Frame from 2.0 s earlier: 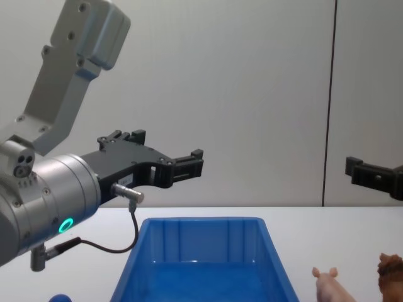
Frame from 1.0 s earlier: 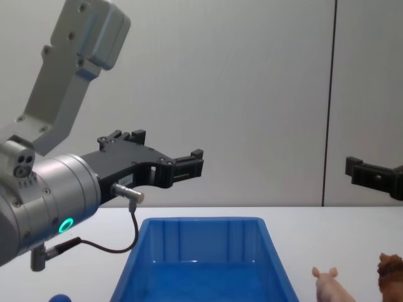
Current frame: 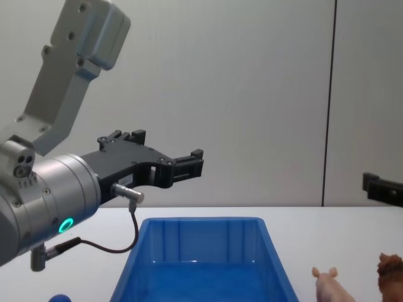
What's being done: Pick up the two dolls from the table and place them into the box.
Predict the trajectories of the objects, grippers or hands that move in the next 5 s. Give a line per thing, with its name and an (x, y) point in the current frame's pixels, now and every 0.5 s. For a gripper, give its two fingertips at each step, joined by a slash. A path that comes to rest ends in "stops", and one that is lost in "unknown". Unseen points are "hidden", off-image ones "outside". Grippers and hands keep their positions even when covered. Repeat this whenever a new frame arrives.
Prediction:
brown toy lion: (397, 287) (397, 287) (397, 287) (395, 285) (393, 283) (392, 281) (356, 244) (321, 207) (257, 224) (193, 276) (174, 285)
right gripper: (369, 181)/(402, 171) (383, 222)/(402, 212) (376, 259)/(402, 249) (380, 270)/(402, 262) (384, 281)/(402, 275) (389, 293)/(402, 288) (353, 253)/(372, 248) (318, 214)/(342, 209) (260, 201)/(287, 195) (213, 206)/(252, 197) (220, 213)/(273, 202)

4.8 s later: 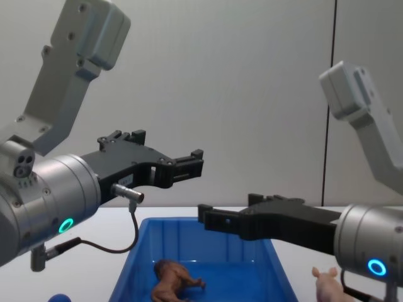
pink toy pig: (334, 294) (334, 294) (334, 294) (334, 294) (334, 294) (333, 294) (332, 284) (317, 266) (277, 259) (241, 257) (222, 275)
right gripper: (204, 213)/(254, 201) (245, 214)/(301, 202) (288, 231)/(349, 220) (312, 260)/(374, 250) (306, 284)/(364, 273) (313, 300)/(358, 293) (326, 295)/(359, 292) (304, 273)/(341, 265) (262, 240)/(296, 233) (232, 214)/(266, 206) (251, 213)/(297, 203)

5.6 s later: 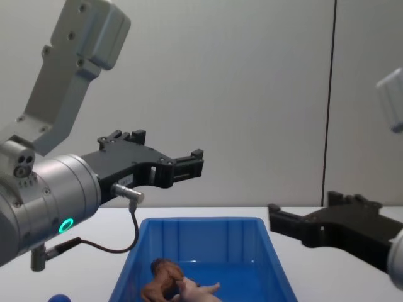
blue rounded toy: (60, 301) (60, 301) (60, 301) (60, 301) (60, 301) (60, 301) hidden hidden hidden (77, 253) (116, 194)
left gripper: (140, 137)/(198, 157) (132, 138)/(191, 158) (113, 144)/(173, 164) (72, 176)/(134, 194) (44, 217)/(107, 234) (32, 256)/(94, 272) (39, 283)/(87, 294) (46, 294)/(69, 299) (52, 288)/(70, 291) (71, 228)/(86, 231) (108, 168)/(123, 171)
right gripper: (273, 212)/(334, 199) (293, 210)/(356, 198) (306, 209)/(371, 197) (309, 209)/(374, 197) stops

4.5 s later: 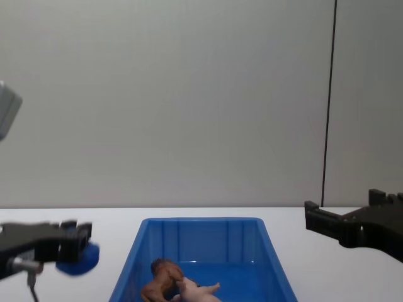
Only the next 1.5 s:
blue rounded toy: (77, 253) (116, 194) (155, 186) hidden
left gripper: (71, 228)/(86, 231) (108, 168)/(123, 171) (150, 137)/(178, 144) (179, 123)/(225, 135)

